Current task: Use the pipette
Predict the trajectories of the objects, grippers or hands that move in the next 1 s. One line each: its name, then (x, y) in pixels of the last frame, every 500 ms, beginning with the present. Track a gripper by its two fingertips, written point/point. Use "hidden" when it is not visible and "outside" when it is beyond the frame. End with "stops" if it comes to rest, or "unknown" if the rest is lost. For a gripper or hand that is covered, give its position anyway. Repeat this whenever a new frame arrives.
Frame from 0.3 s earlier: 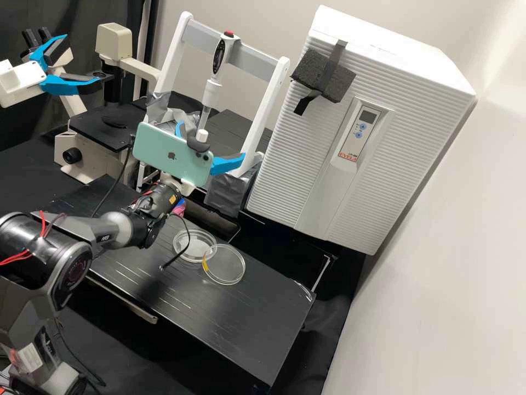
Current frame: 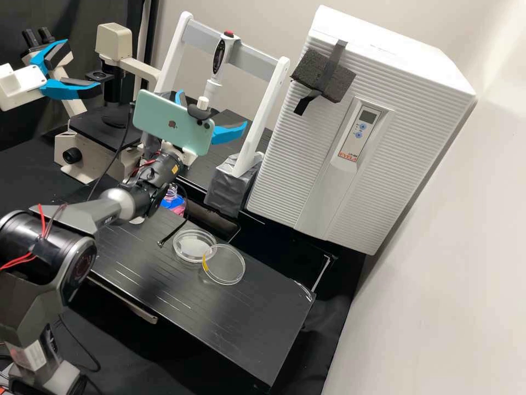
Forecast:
robot's right gripper: (244, 126)/(185, 95) (247, 110)/(190, 84) (227, 84)/(212, 77)

